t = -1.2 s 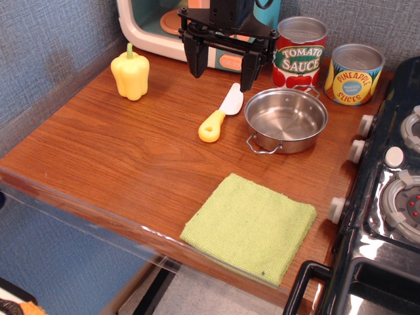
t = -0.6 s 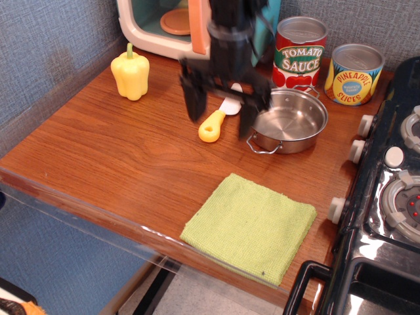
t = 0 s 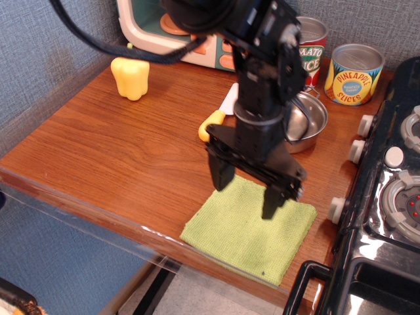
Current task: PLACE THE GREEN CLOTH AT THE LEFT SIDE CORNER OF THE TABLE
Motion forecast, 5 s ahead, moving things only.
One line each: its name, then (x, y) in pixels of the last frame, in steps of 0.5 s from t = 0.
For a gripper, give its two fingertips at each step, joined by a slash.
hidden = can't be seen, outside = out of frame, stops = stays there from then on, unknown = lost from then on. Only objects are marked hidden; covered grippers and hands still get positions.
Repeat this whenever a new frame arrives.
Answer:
green cloth: (249, 228) (244, 224) (217, 204) (190, 185) (181, 179) (176, 177) (172, 175) (169, 169) (142, 145) (109, 129) (95, 136)
toy knife with yellow handle: (221, 114) (221, 114) (221, 114) (221, 114) (221, 114) (221, 114) (221, 114) (221, 114) (222, 108) (222, 102) (222, 102)
black robot gripper: (220, 190)/(267, 219) (215, 204)/(259, 235) (185, 188)/(226, 214) (155, 172)/(194, 193) (149, 165)/(187, 185) (149, 160)/(186, 181) (150, 155)/(185, 176) (150, 154)/(183, 175) (125, 137)/(154, 157) (100, 111)/(130, 128) (100, 98)/(135, 114)

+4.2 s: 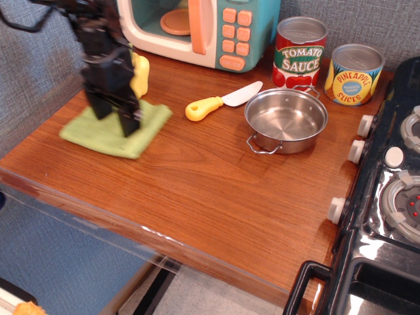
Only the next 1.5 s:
green cloth: (117, 125) (103, 132) (90, 138) (77, 145)
black robot gripper: (100, 119)/(128, 136) (100, 106)/(132, 123) (100, 93)/(136, 109) (99, 79)/(140, 95)

